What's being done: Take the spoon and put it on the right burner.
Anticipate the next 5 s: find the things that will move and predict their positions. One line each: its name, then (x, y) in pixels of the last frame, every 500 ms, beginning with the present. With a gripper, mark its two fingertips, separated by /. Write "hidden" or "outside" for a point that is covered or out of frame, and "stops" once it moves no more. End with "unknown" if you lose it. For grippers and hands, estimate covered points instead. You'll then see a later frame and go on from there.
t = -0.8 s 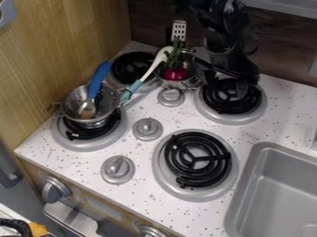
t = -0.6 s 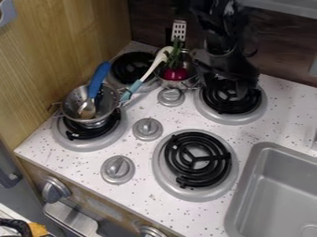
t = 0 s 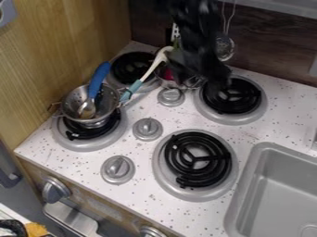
blue-handled metal spoon: (94, 91) (94, 91) (94, 91) (94, 91) (94, 91) (94, 91) (91, 91) (90, 90) (92, 82) (113, 71) (146, 69)
black robot gripper: (179, 84)/(212, 97) (135, 63)/(168, 73) (101, 56)/(132, 65) (86, 60)/(116, 68) (85, 71)/(114, 78) (84, 72)/(109, 79) (88, 74)/(102, 78) (87, 73)/(102, 77) (89, 64)/(105, 68) (111, 51)/(127, 56) (144, 47)/(161, 51)

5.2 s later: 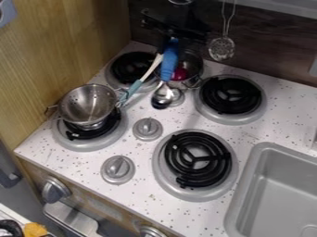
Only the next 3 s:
blue-handled metal spoon: (166, 73) (185, 88) (204, 103) (223, 118) (227, 122) stops
black robot gripper: (163, 49)/(181, 54) (182, 66)/(199, 71) (200, 83)/(218, 88) (219, 100)/(236, 105) (222, 104)/(240, 109) (215, 101)/(243, 111) (199, 97)/(234, 112)

